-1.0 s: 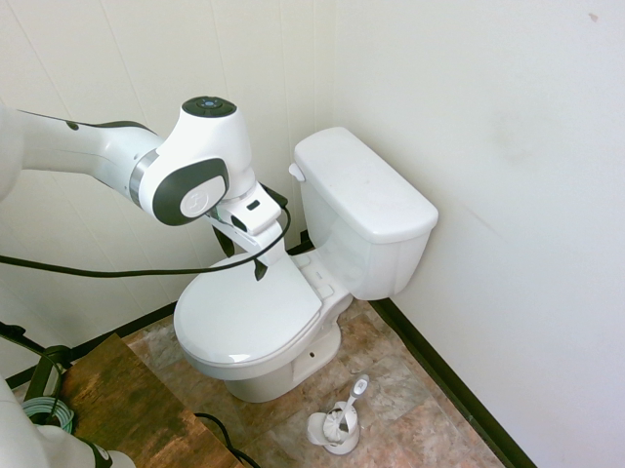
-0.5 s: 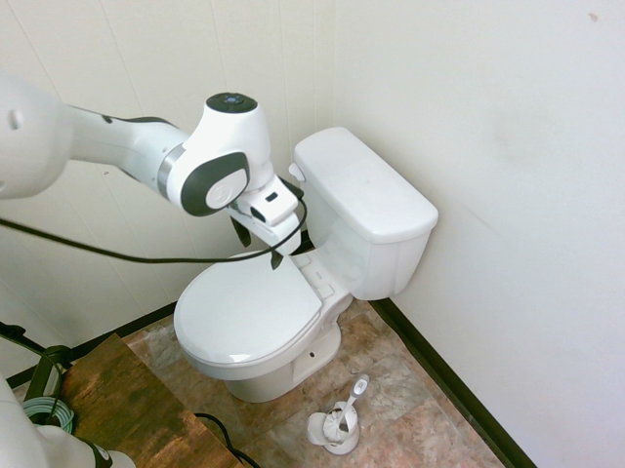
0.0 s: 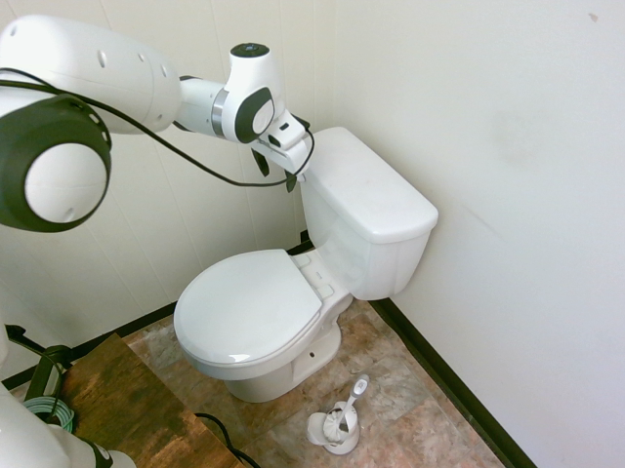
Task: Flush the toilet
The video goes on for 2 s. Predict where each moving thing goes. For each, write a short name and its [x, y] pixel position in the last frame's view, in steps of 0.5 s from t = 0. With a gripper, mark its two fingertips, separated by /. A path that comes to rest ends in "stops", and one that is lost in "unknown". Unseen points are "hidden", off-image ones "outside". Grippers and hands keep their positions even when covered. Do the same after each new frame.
robot gripper: [266, 176]/[289, 192] [267, 163]/[289, 178] [275, 161]/[289, 171] [288, 164]/[293, 168] [290, 171]/[293, 172]

